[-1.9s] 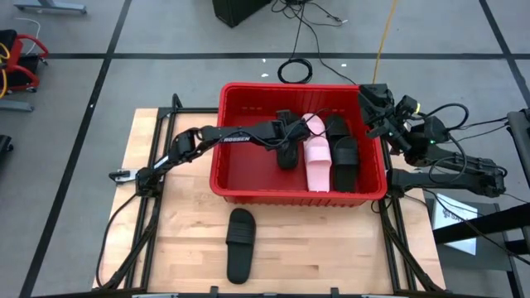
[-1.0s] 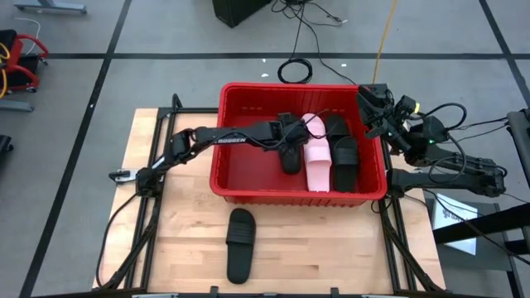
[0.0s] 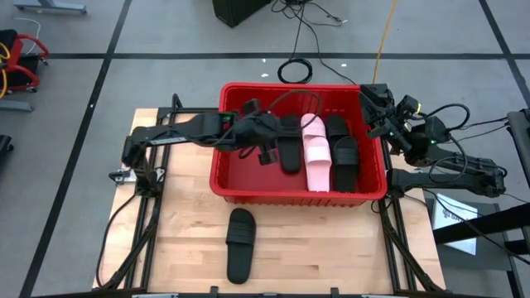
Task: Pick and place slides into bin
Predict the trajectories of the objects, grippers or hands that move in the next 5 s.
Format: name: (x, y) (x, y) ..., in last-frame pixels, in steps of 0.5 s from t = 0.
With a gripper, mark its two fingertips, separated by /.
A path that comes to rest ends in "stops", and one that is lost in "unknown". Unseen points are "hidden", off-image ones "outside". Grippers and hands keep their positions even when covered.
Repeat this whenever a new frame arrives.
robot's left gripper: (274, 120)/(278, 133) (261, 133)/(265, 147) (257, 175)/(258, 192) (232, 208)/(230, 225) (224, 238)/(219, 251) (237, 255)/(234, 268) (236, 248)/(235, 260) (240, 239)/(239, 250) (241, 234)/(240, 245) (243, 226)/(242, 237) (247, 218)/(247, 225)
robot's right gripper: (360, 92)/(362, 85) (359, 93)/(361, 86) (354, 96)/(355, 89) (349, 101)/(347, 95) (335, 109)/(331, 104) (321, 120)/(317, 115) (321, 119)/(317, 114) (324, 128)/(317, 122) (325, 136)/(317, 130) stops

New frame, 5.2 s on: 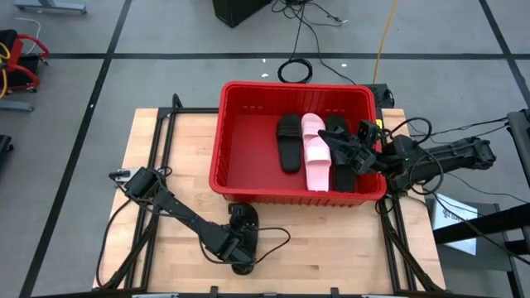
black slide sandal: (244, 238) (238, 249) (229, 264) (234, 268) (242, 234) (258, 184) (267, 149) (272, 144) (276, 147) (284, 151) (290, 157)
robot's left gripper: (247, 220)/(247, 223) (242, 232)/(242, 232) (238, 243)/(238, 243) (244, 247)/(244, 248) (250, 208)/(250, 209) (263, 156)/(263, 156) (263, 122)/(263, 122) (266, 116)/(266, 116) (273, 126)/(273, 127) (281, 133)/(281, 133) (290, 138)/(290, 139)
robot's right gripper: (327, 138)/(320, 132) (327, 134)/(320, 128) (325, 131)/(320, 125) (331, 126)/(326, 119) (356, 114)/(349, 105) (379, 99)/(373, 89) (392, 83)/(391, 71) (382, 79)/(383, 69) (369, 79)/(371, 69) (364, 80)/(367, 70) (364, 80)/(366, 71)

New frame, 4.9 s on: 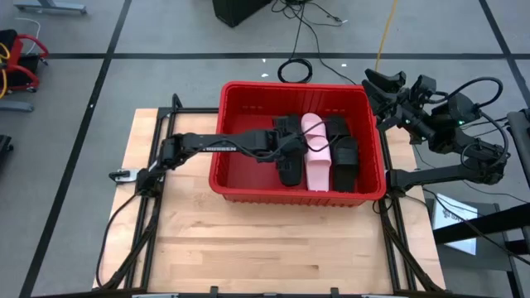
robot's left gripper: (290, 137)/(290, 137) (291, 147)/(291, 147) (293, 150)/(293, 150) (295, 149)/(295, 150) (295, 147)/(295, 155) (299, 151)/(299, 160) (299, 151)/(299, 161) (299, 161)/(298, 171) (300, 157)/(299, 167) (299, 149)/(299, 160) (287, 130)/(289, 142)
robot's right gripper: (364, 80)/(366, 71) (361, 82)/(364, 73) (360, 83)/(362, 74) (360, 83)/(362, 74) (360, 83)/(362, 74) (360, 83)/(362, 74) (356, 84)/(358, 75) (355, 84)/(358, 75) (350, 86)/(353, 78) stops

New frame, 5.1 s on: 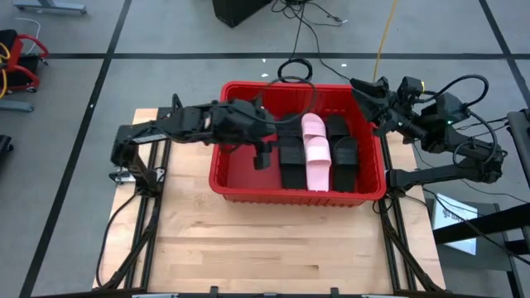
robot's left gripper: (283, 128)/(285, 141) (267, 128)/(269, 142) (237, 112)/(239, 127) (234, 112)/(236, 127) (229, 113)/(231, 128) (220, 101)/(224, 115) (222, 109)/(226, 122) (214, 127)/(217, 137) (199, 130)/(202, 138) (195, 136)/(196, 143) (201, 144)/(203, 150)
robot's right gripper: (352, 89)/(351, 80) (356, 99)/(349, 88) (379, 110)/(370, 96) (384, 107)/(378, 92) (406, 104)/(399, 88) (403, 109)/(397, 95) (402, 126)/(397, 112) (401, 142)/(395, 130) (393, 139)/(389, 128) (380, 141)/(377, 131) (371, 145)/(370, 134)

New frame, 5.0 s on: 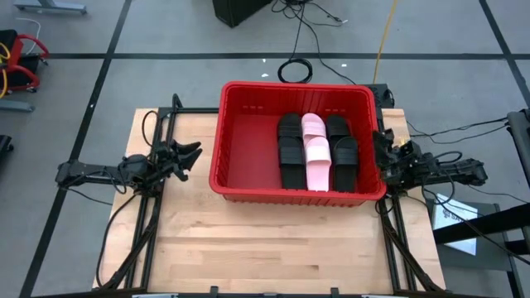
robot's right gripper: (371, 145)/(370, 134) (341, 159)/(344, 147) (332, 166)/(335, 155) (340, 160)/(341, 149) (345, 157)/(345, 146) stops

